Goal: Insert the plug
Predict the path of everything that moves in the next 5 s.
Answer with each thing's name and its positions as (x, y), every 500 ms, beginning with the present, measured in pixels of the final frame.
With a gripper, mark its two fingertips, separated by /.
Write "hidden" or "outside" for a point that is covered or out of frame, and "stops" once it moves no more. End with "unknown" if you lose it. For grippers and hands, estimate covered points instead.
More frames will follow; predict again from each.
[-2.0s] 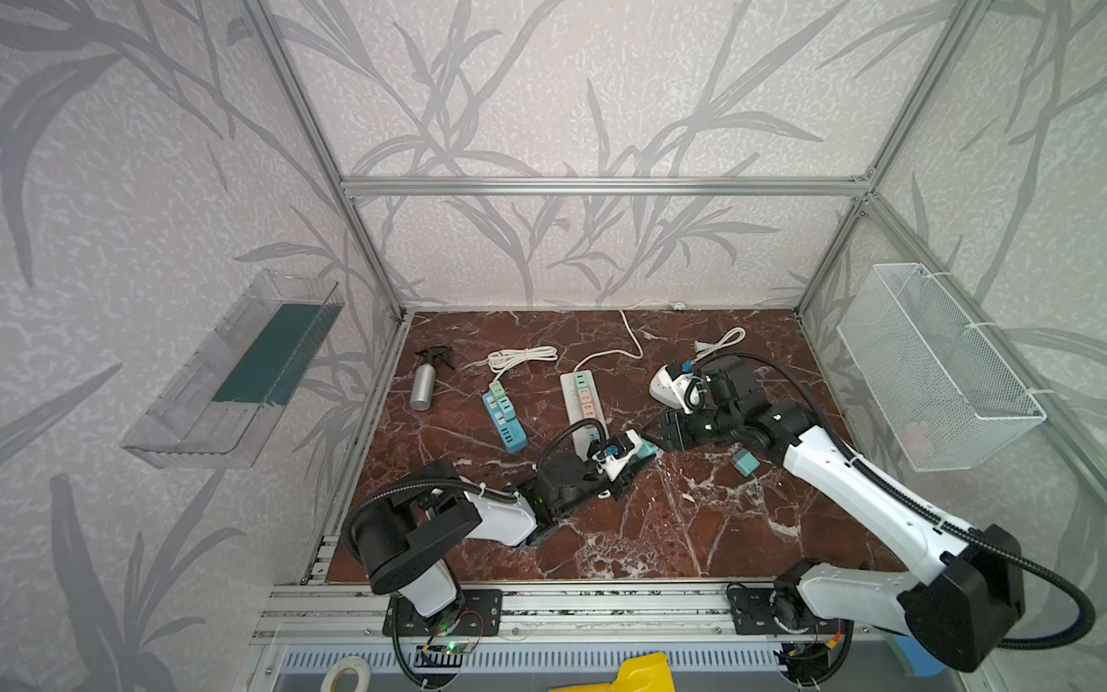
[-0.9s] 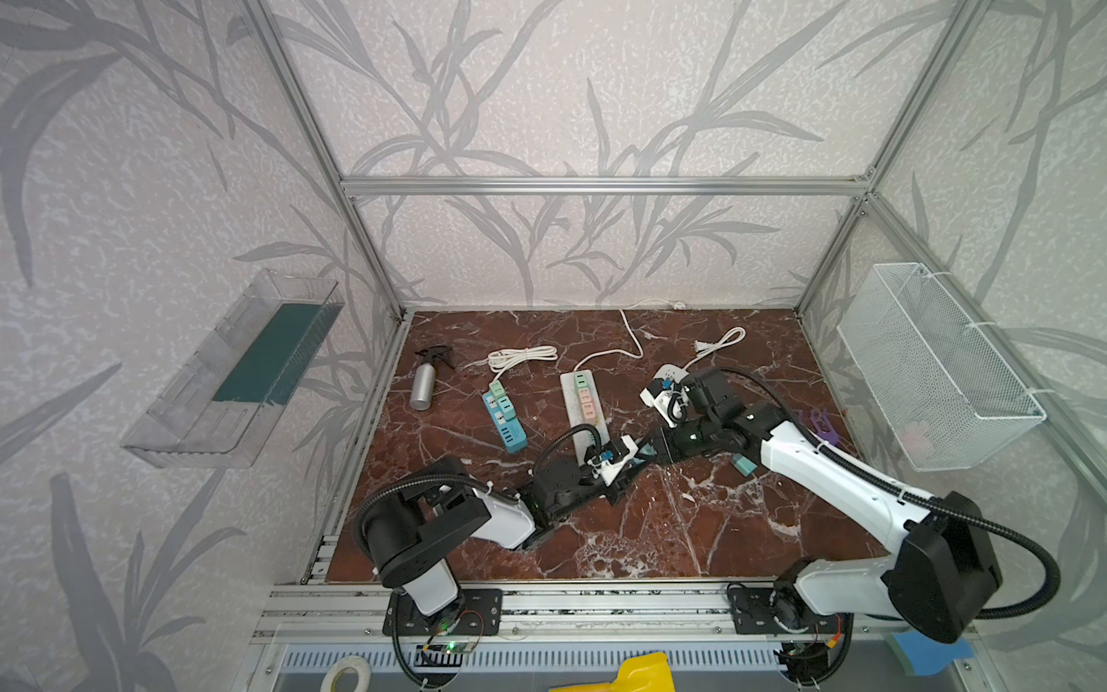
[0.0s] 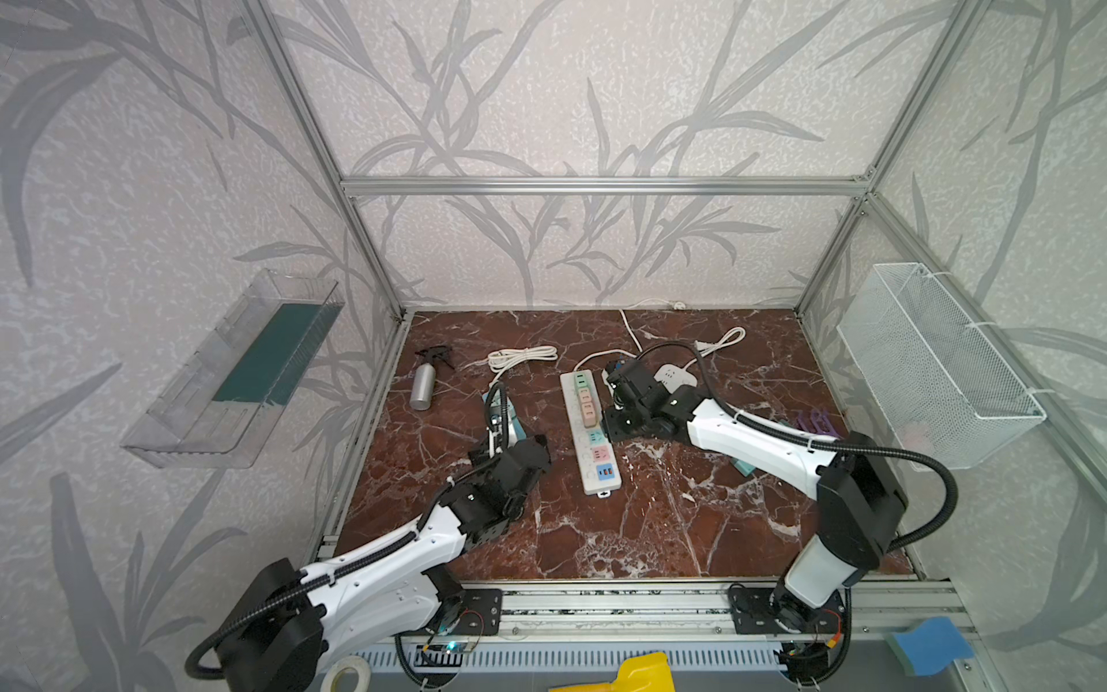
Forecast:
teal plug: (745, 462) (745, 462) (745, 462) hidden hidden (745, 462) (745, 462) (721, 467) (681, 474) hidden (673, 465)
left gripper: (515, 434)/(545, 436) (490, 443)/(521, 443) (489, 442)/(519, 441) (489, 443)/(520, 441) (491, 444)/(522, 441) (493, 444)/(524, 441) (509, 445)/(538, 443) (523, 440)/(551, 437) (534, 436)/(562, 432) (547, 426)/(573, 422) (588, 403)/(611, 401)
right gripper: (604, 417)/(611, 436) (586, 422)/(593, 439) (583, 424)/(590, 441) (583, 424)/(590, 443) (587, 420)/(594, 442) (591, 416)/(598, 441) (721, 427)/(730, 450) (699, 438)/(710, 460) (652, 450)/(664, 469) (659, 460)/(668, 484) (685, 457)/(690, 483)

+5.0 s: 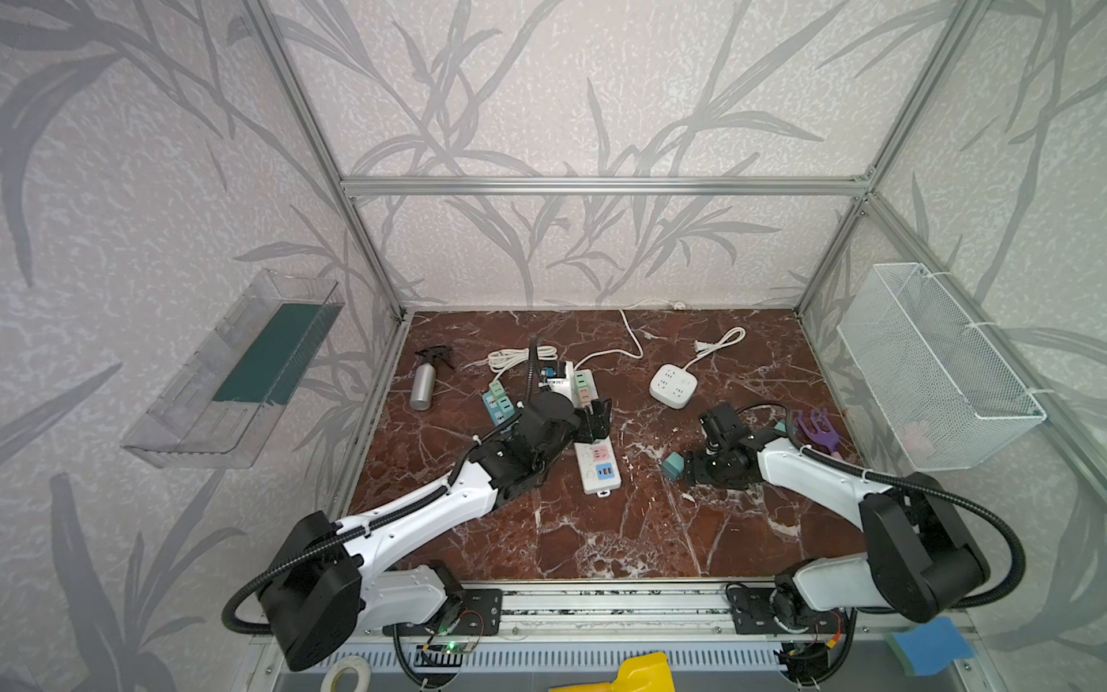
teal plug: (673, 465) (671, 462) (671, 462) hidden hidden (619, 469) (621, 455) (624, 453) (624, 446) (623, 430) (620, 431)
left gripper: (588, 403)/(611, 401) (640, 423)/(658, 427) (674, 453)/(688, 464) (680, 469)/(695, 481) (667, 477)/(682, 488) (621, 465)/(636, 480) (612, 450)/(628, 465) (614, 450)/(630, 465) (602, 445)/(628, 462) (520, 422)/(549, 417) (503, 422)/(533, 417)
right gripper: (685, 457)/(690, 483) (707, 441)/(711, 469) (734, 443)/(739, 467) (732, 448)/(737, 473) (732, 448)/(738, 474) (703, 441)/(714, 464) (635, 448)/(654, 469) (621, 446)/(633, 465) (619, 438)/(630, 458) (619, 425)/(630, 444) (615, 428)/(625, 448)

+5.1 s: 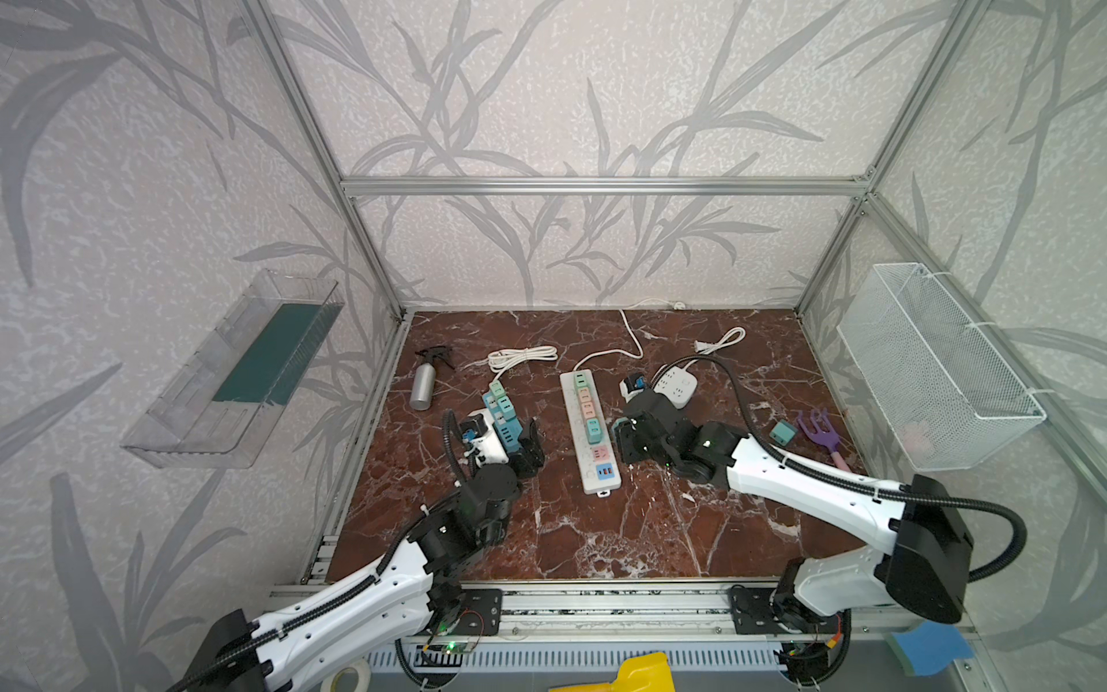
teal plug: (619, 432) hidden hidden hidden hidden hidden (597, 446) stops
white square socket with cord: (673, 386) (673, 386) (673, 386) (673, 386) (673, 386) (673, 386) (673, 386) hidden (673, 386) (673, 419) (673, 452)
left gripper: (503, 424)/(533, 419) (500, 427)/(530, 422) (498, 429)/(527, 423) (496, 430)/(526, 423) (496, 428)/(527, 421) (499, 425)/(530, 418) (504, 420)/(536, 413) (511, 420)/(541, 414) (515, 418)/(545, 411) (520, 416)/(548, 409) (526, 416)/(553, 409)
right gripper: (614, 429)/(624, 450) (598, 441)/(606, 461) (583, 446)/(592, 466) (576, 451)/(586, 470) (579, 459)/(588, 478) (585, 453)/(593, 474) (594, 430)/(601, 456) (618, 407)/(625, 432) (645, 356)/(649, 377) (643, 375)/(649, 396) (654, 404)/(662, 425)

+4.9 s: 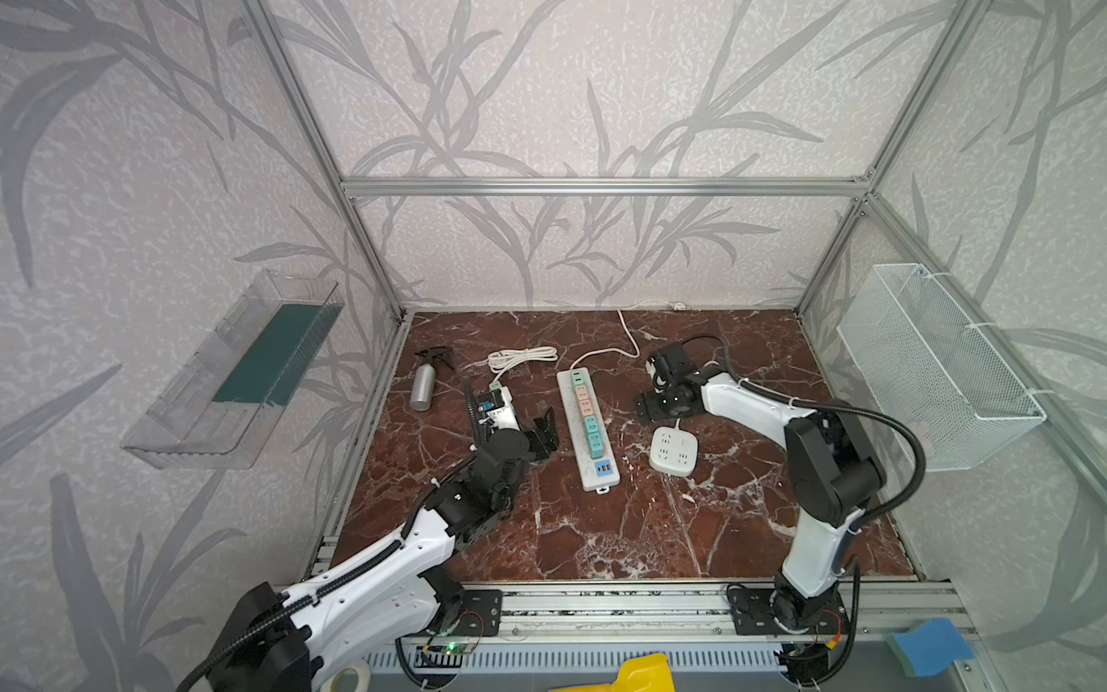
teal plug: hidden hidden (782, 432) hidden hidden hidden hidden (662, 495) stops
right gripper: (638, 403)/(645, 424) (718, 407)/(730, 429) (764, 412)/(778, 433) (759, 418)/(774, 436) (752, 416)/(768, 433) (684, 446)/(693, 466) (651, 485)/(661, 504) (663, 457)/(671, 480) (660, 461)/(670, 482) (650, 450)/(659, 470) (645, 410)/(653, 429)

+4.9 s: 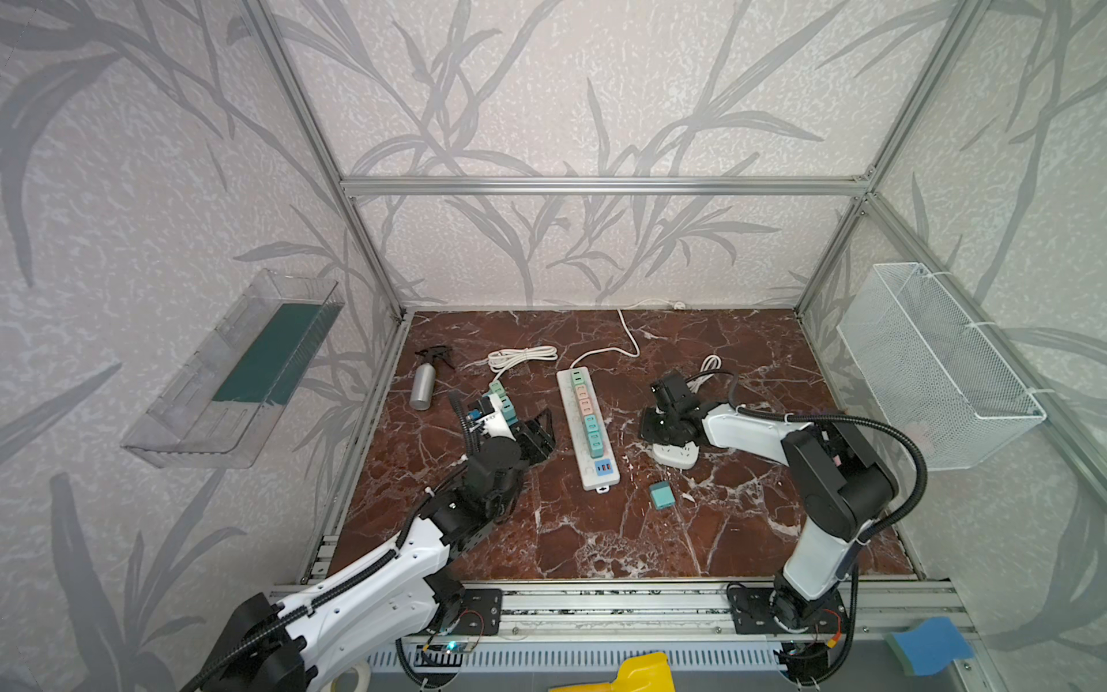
teal plug: (662, 495) (662, 495) (662, 495) hidden hidden hidden hidden hidden (632, 509) (635, 503) hidden
left gripper: (519, 417)/(548, 410) (519, 417)/(548, 410) (519, 417)/(548, 410) (531, 421)/(558, 415) (550, 428)/(575, 424) (569, 434)/(592, 432) (562, 429)/(585, 424) (556, 430)/(579, 427) (556, 433)/(578, 432) (572, 445)/(594, 447) (613, 492)/(631, 505)
right gripper: (642, 422)/(650, 441) (661, 381)/(668, 399) (693, 388)/(704, 404) (693, 414)/(705, 431) (673, 453)/(685, 471) (652, 491)/(664, 512) (638, 502)/(652, 521) (631, 506)/(646, 525) (632, 516)/(653, 538) (654, 491)/(670, 514) (689, 470)/(701, 497)

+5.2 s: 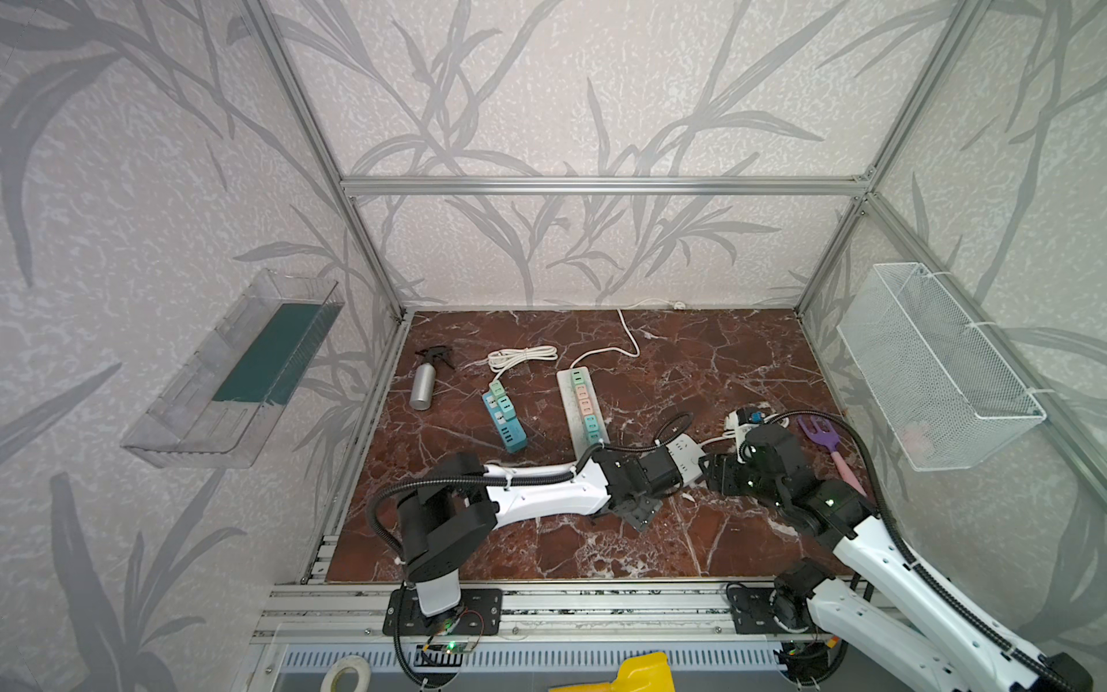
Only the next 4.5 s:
teal plug: hidden hidden hidden (657, 483) (663, 480) (669, 477) (675, 467) (679, 454) hidden hidden
left gripper: (626, 507)/(643, 524) (626, 512)/(643, 526) (626, 514)/(643, 526) (647, 477)/(660, 495) (653, 472)/(665, 490) (658, 469)/(670, 487) (648, 467)/(665, 482) (632, 464)/(656, 476) (618, 459)/(645, 463) (605, 455)/(635, 452)
right gripper: (701, 464)/(711, 491) (697, 464)/(707, 491) (704, 465)/(714, 493) (691, 461)/(706, 485) (679, 462)/(694, 484) (667, 465)/(681, 484) (668, 458)/(682, 477) (674, 447)/(688, 466) stops

